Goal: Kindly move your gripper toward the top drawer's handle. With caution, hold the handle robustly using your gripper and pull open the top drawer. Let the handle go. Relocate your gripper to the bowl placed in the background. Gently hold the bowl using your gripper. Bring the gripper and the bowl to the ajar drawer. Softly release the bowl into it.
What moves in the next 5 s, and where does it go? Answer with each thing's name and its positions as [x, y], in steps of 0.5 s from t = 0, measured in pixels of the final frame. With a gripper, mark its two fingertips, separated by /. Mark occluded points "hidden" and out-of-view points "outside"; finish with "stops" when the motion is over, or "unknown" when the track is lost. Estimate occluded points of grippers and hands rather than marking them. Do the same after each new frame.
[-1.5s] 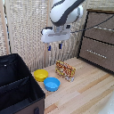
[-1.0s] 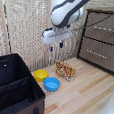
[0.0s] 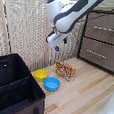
gripper: [65, 44]/[58, 49] [68, 41]/[61, 49] [70, 38]/[65, 47] [73, 30]/[68, 40] [79, 27]/[75, 38] [87, 25]/[83, 36] [95, 24]/[91, 35] [104, 24]/[100, 35] [109, 26]/[105, 36] [108, 28]/[107, 33] [106, 29]/[105, 31]

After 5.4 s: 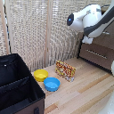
brown fabric drawer with metal handle: [99, 31] [96, 33] [94, 35] stops
gripper: [100, 31]/[99, 33] [93, 33]/[92, 35] [89, 36]/[88, 39] [84, 35]/[81, 44] [76, 33]/[73, 44] [78, 27]/[74, 38] [80, 27]/[75, 38] [78, 34]/[72, 44] [74, 41]/[67, 49] [67, 47]/[59, 53] [56, 52]/[49, 57]

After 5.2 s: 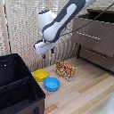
yellow bowl: [41, 75] [41, 75] [41, 75] [41, 75] [40, 76] [39, 76] [38, 73] [36, 67] [36, 57] [40, 42] [49, 28]
gripper: [53, 53]/[45, 57] [49, 56]/[41, 59] [49, 58]/[40, 60] [50, 64]/[41, 65] [49, 71]/[40, 74] [48, 74]/[39, 77] [45, 76]/[42, 76] [41, 70]/[40, 70] [42, 56]/[42, 56] [47, 41]/[46, 41] [56, 27]/[56, 27]

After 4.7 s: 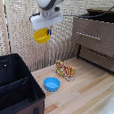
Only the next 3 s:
yellow bowl: [42, 36] [54, 22] [66, 9] [78, 3] hidden hidden hidden
gripper: [49, 35]/[49, 35] [61, 22]/[61, 22] [75, 8]/[75, 8] [88, 0]/[88, 0] [101, 2]/[101, 2] [112, 6]/[112, 7] outside/[112, 11]

